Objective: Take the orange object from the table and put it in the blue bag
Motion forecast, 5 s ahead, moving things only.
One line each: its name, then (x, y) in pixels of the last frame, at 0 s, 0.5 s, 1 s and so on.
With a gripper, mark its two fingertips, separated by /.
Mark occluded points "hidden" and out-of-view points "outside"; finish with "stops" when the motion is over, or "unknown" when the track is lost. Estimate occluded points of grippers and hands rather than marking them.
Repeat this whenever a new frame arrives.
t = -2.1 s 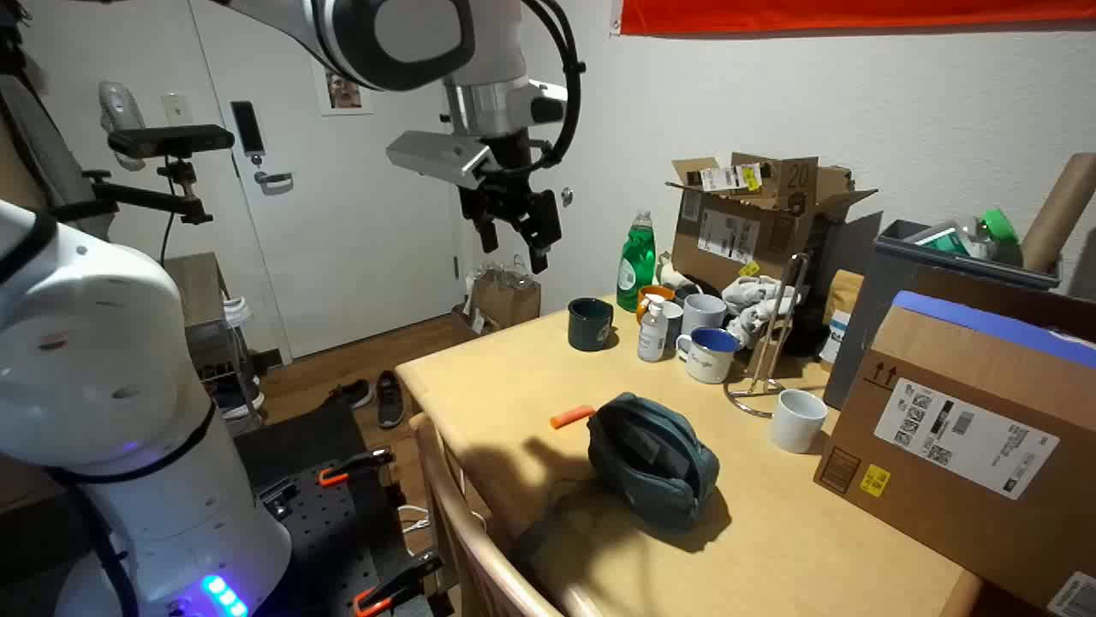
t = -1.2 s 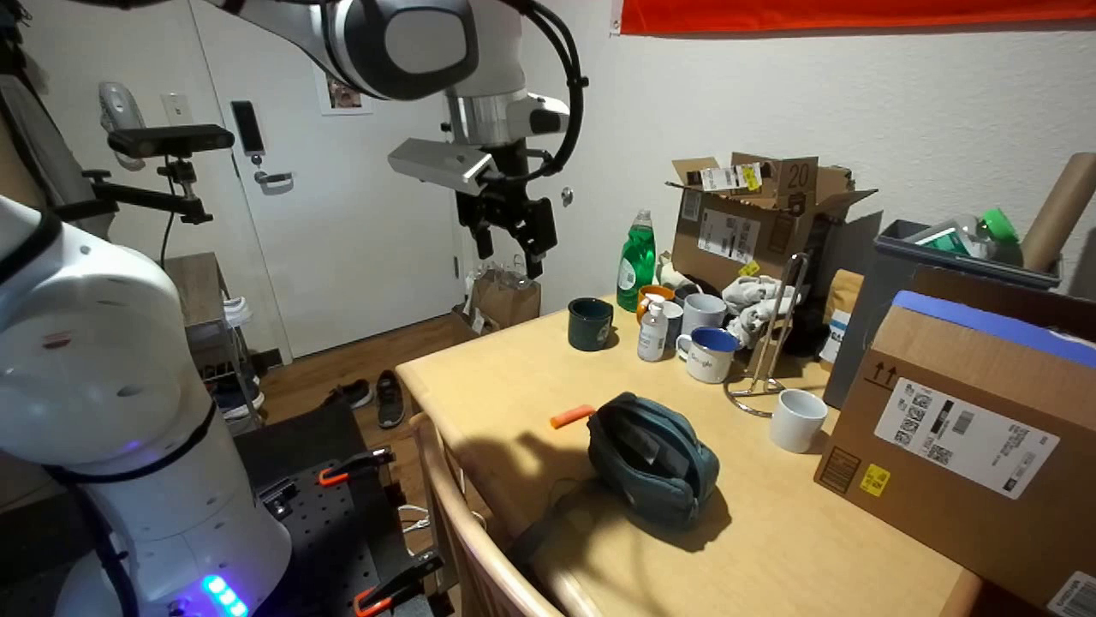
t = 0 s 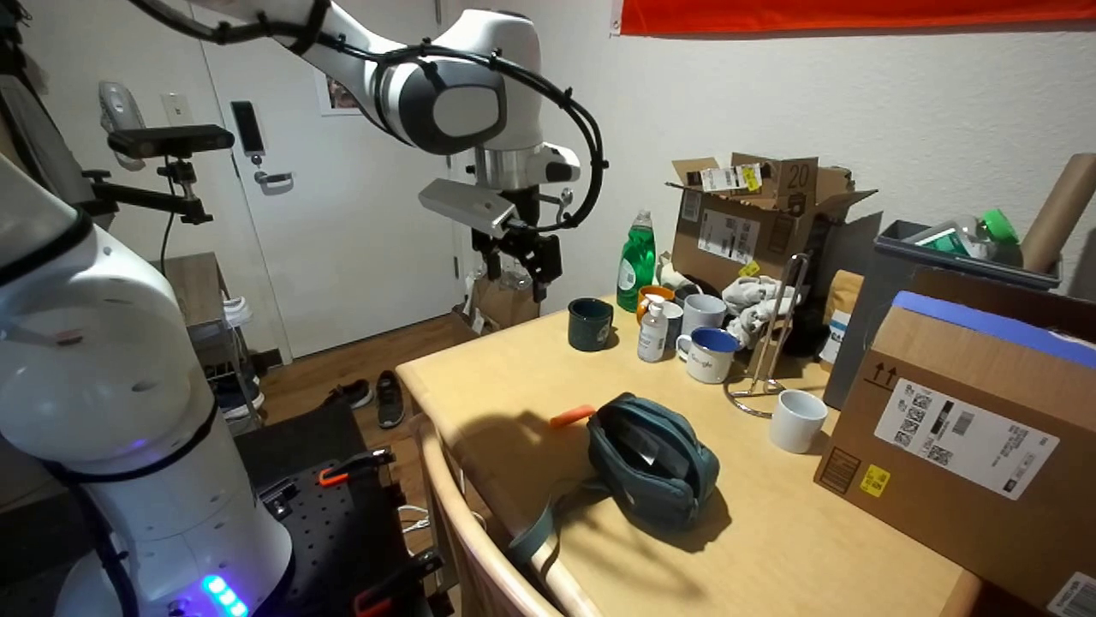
gripper: (540, 298)/(498, 279) (537, 330)/(501, 302) (548, 355)/(515, 328) (560, 380)/(530, 354) (561, 397)/(531, 371) (562, 399)/(532, 373) (564, 416)/(535, 389) (570, 419)/(542, 393) (571, 422)/(548, 400) (572, 426)/(550, 405) (571, 425)/(558, 412)

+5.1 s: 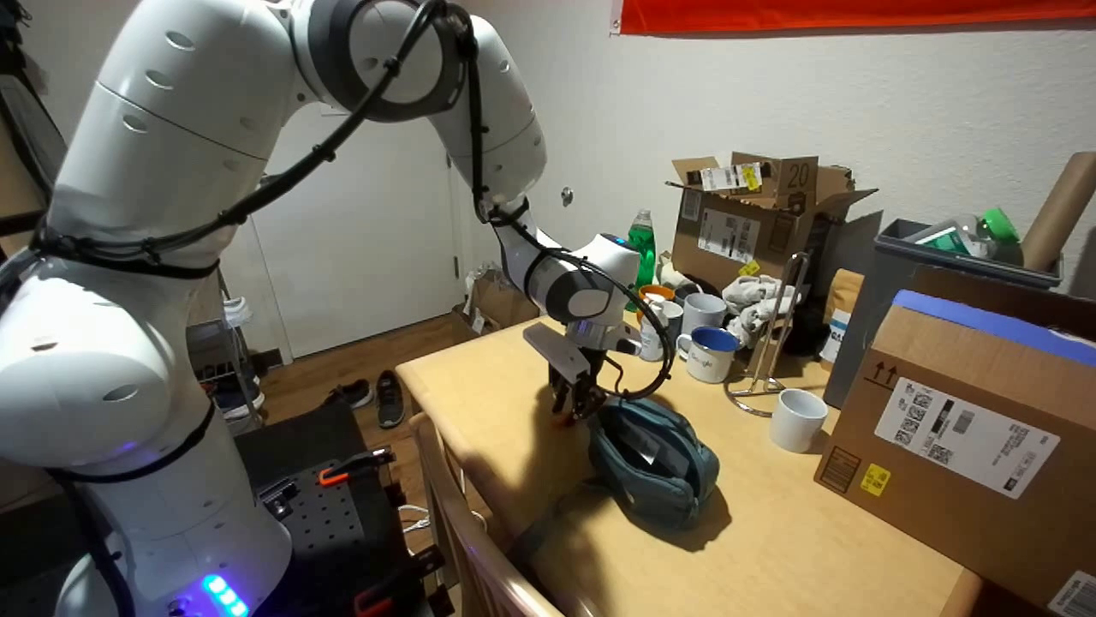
orange stick-shaped object: (572, 415) (572, 414) (572, 413) (572, 413) (572, 411) (578, 400) (577, 418) (574, 438) (579, 449) stops
gripper: (571, 425)/(559, 412) (570, 423)/(561, 414) (569, 421)/(562, 414) (569, 420)/(563, 413) (570, 418)/(562, 411) (577, 408)/(570, 402) (580, 391)/(572, 385) (570, 373)/(562, 366) (565, 369)/(554, 358) (556, 368)/(527, 343) (555, 385)/(516, 362)

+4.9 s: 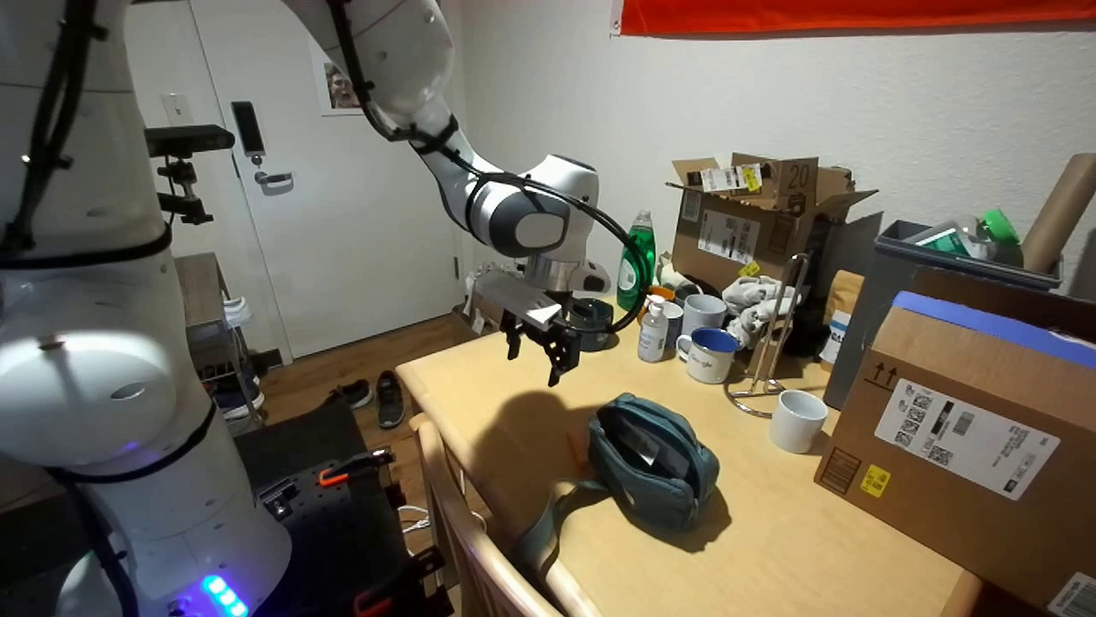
orange stick-shaped object: (579, 449) (579, 449) (579, 449) (579, 449) (579, 449) (579, 449) (579, 448) (579, 446) (589, 423) (602, 394) (615, 365)
gripper: (553, 383)/(515, 359) (567, 392)/(520, 375) (567, 395)/(521, 378) (581, 404)/(535, 391) (592, 428)/(546, 415) (592, 440)/(552, 430) (587, 440)/(573, 436) (585, 438)/(575, 435) (589, 428)/(582, 427) (603, 405)/(596, 404) (620, 359)/(613, 360)

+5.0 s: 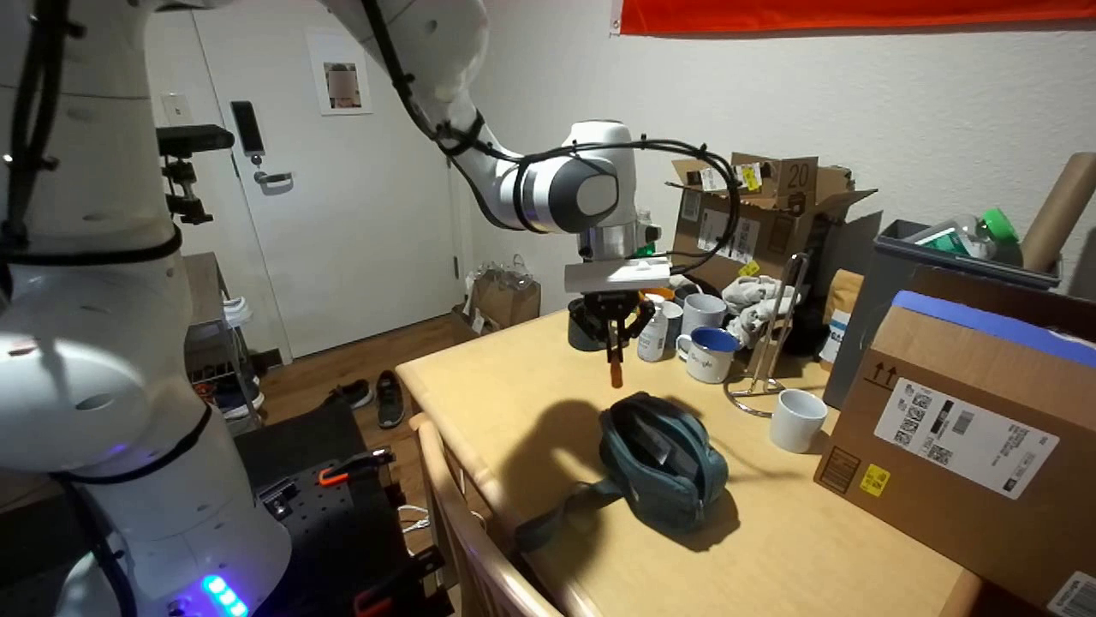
orange stick-shaped object: (615, 365) (623, 346) (641, 368) (630, 407) (623, 444) (648, 446) (656, 434) hidden hidden hidden hidden
gripper: (620, 359)/(613, 360) (627, 336)/(619, 337) (647, 357)/(639, 357) (641, 394)/(633, 393) (632, 430)/(623, 429) (651, 431)/(643, 431) (653, 417)/(645, 417) (659, 422)/(636, 424) (677, 377)/(620, 385) (637, 324)/(577, 334) (570, 325)/(513, 319)

